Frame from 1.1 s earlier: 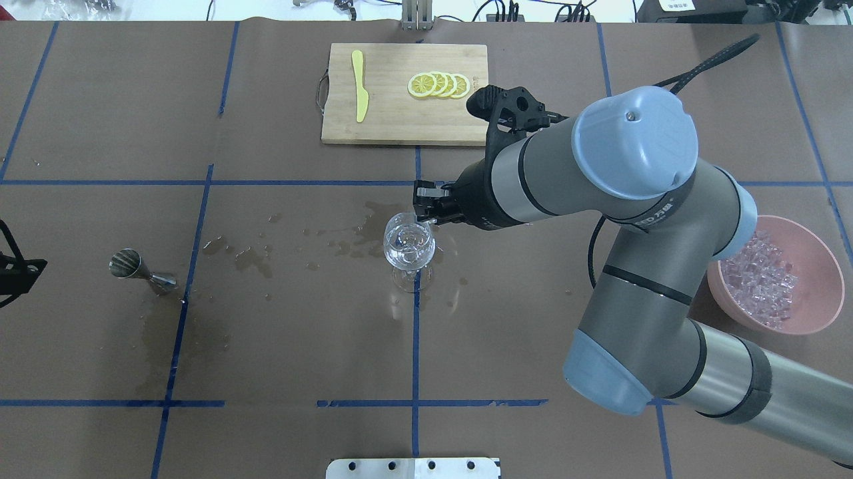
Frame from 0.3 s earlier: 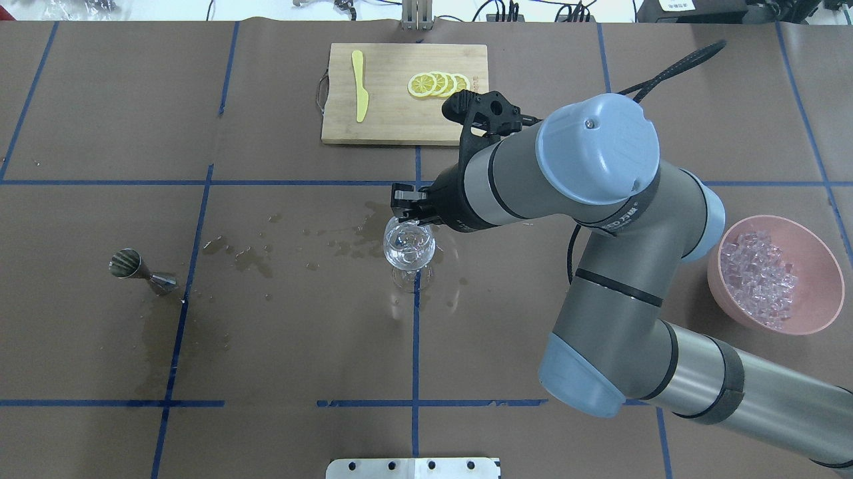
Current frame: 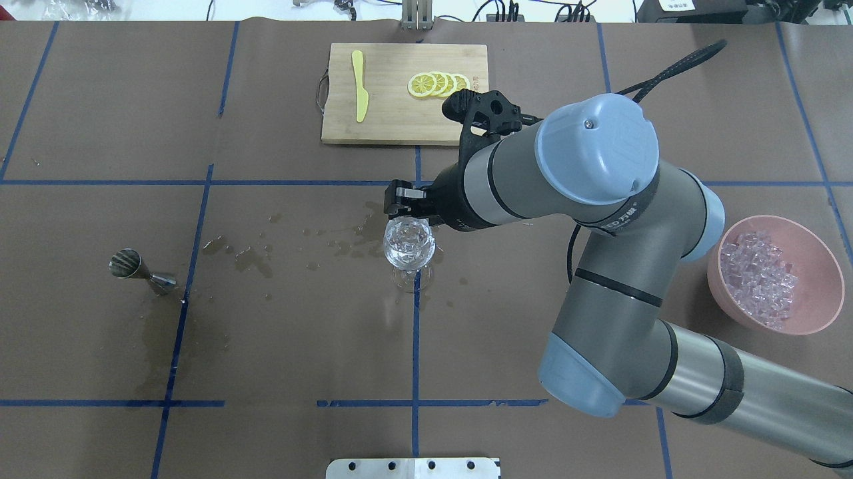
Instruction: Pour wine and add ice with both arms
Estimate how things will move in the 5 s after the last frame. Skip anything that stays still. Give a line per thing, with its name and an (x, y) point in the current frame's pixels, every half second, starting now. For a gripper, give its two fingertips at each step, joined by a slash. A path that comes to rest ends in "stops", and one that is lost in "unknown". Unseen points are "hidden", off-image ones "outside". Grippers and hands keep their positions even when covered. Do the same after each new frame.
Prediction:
robot's right gripper: (394, 211)/(428, 217) (393, 207)/(453, 217) (452, 187)/(516, 198) (560, 151)/(627, 150) (685, 148)/(747, 131) (830, 151)/outside outside outside outside outside outside

